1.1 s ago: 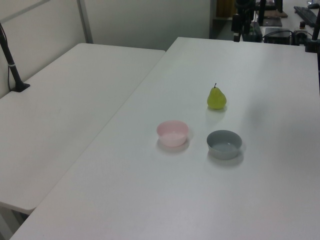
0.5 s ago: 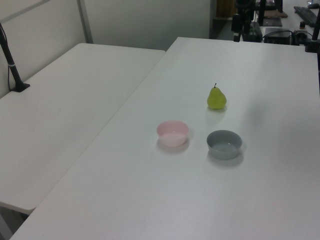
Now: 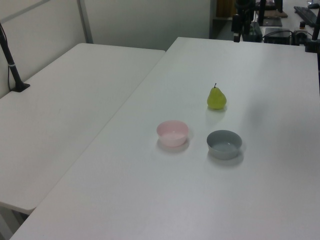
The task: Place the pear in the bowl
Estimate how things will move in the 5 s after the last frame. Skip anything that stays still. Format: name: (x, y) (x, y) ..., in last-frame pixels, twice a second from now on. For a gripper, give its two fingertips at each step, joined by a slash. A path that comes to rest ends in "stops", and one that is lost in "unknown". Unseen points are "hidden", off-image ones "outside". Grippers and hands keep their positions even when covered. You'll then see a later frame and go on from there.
green pear: (217, 99) (217, 99) (217, 99) (217, 99) (217, 99) (216, 99) (218, 85) (220, 70) (214, 69) (197, 80) (182, 97)
gripper: (246, 34)/(237, 42) (243, 44)/(235, 52) (233, 62)/(227, 71) (225, 82)/(220, 92) (226, 88)/(222, 99) (222, 94)/(219, 103) (220, 95)/(218, 102) (226, 65)/(223, 72) (222, 67)/(217, 74) (204, 79)/(197, 86) (188, 94)/(180, 100)

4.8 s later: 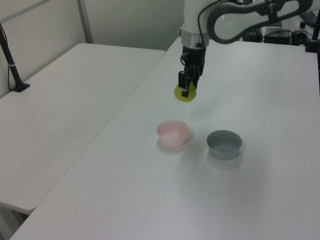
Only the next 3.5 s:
green pear: (186, 91) (178, 105) (175, 119) (173, 128) stops
gripper: (193, 89)/(185, 96) (186, 103)/(178, 111) (184, 119)/(175, 127) (182, 125)/(172, 133) (182, 122)/(169, 134) (188, 95)/(175, 105) (213, 60)/(204, 70) (227, 42)/(218, 50)

